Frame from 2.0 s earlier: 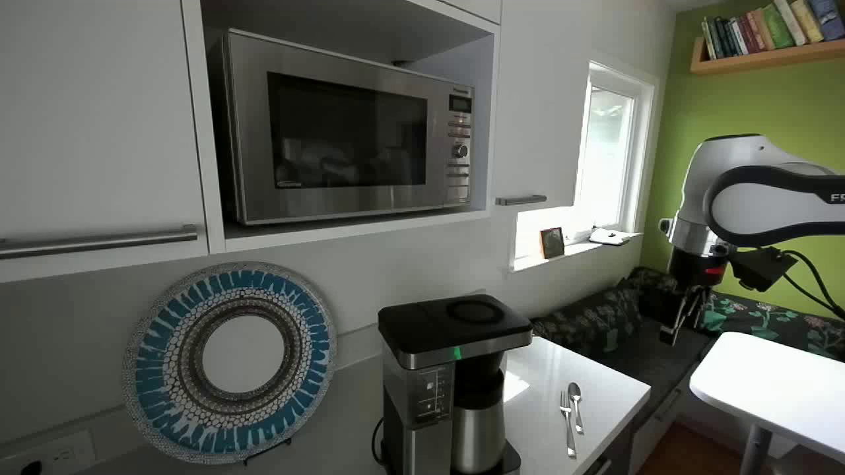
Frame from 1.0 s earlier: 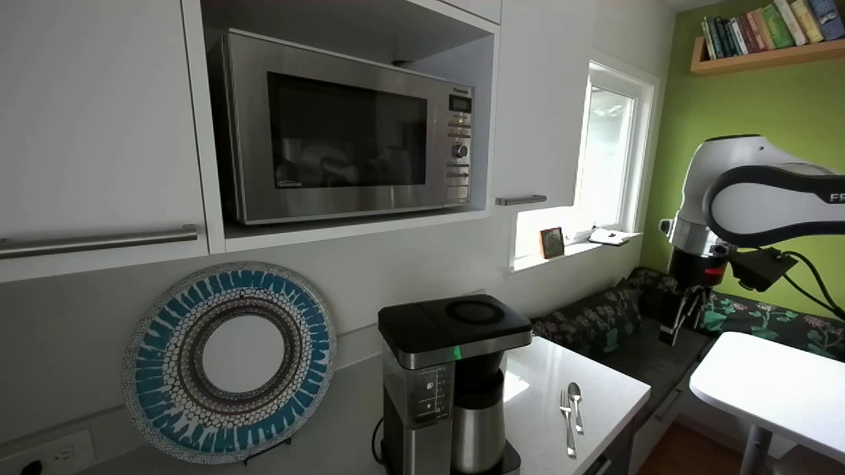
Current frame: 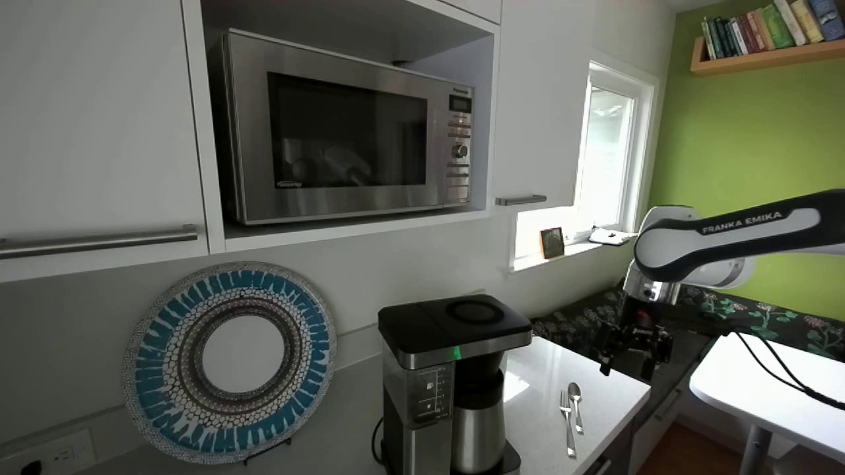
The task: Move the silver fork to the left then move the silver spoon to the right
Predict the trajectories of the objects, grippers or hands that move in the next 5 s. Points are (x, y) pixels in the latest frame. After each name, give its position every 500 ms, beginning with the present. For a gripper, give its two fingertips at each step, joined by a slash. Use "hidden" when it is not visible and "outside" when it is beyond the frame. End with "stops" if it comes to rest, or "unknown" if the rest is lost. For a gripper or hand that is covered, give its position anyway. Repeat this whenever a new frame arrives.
silver fork: (568, 422) (568, 422) (568, 422) (568, 422) (568, 422) (568, 422) (566, 421) (554, 397) (535, 376) (521, 381) (520, 374)
gripper: (645, 379)/(608, 375) (611, 399)/(573, 390) (606, 396)/(569, 388) (598, 403)/(562, 393) (594, 417)/(558, 408) (579, 424)/(562, 419) (573, 425)/(563, 423) (557, 398)/(554, 397) (532, 370)/(529, 370) (517, 374)/(514, 374) (512, 367)/(509, 367)

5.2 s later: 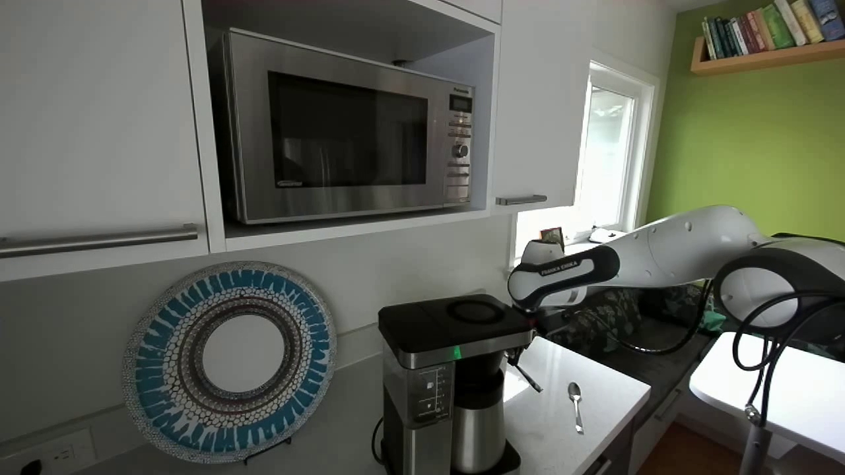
gripper: (514, 364)/(512, 365) (512, 368)/(511, 369) (503, 368)/(502, 370) (503, 376)/(502, 377) (503, 374)/(497, 378) (506, 360)/(484, 363) (539, 371)/(510, 372) (587, 395)/(554, 395) (602, 400)/(567, 400) (600, 408)/(565, 408) (584, 405)/(567, 404)

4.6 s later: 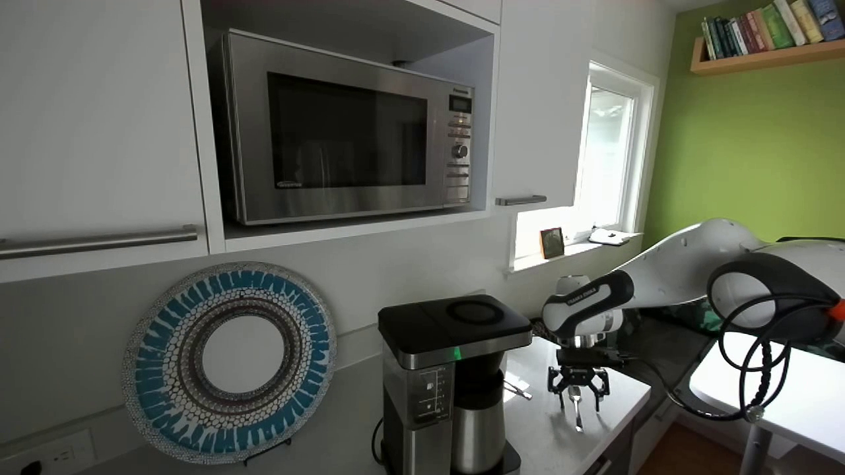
silver spoon: (576, 405) (575, 404) (585, 392) (610, 358) (597, 351) (590, 349) (578, 349) (566, 351) stops
gripper: (598, 410)/(565, 408) (580, 405)/(568, 404) (588, 394)/(585, 394) (610, 351)/(608, 352) (597, 349)/(595, 350) (589, 343)/(587, 344) (576, 348)/(574, 349) (563, 350)/(562, 351) (562, 350)/(556, 355) (560, 334)/(545, 343) (552, 309)/(534, 317)

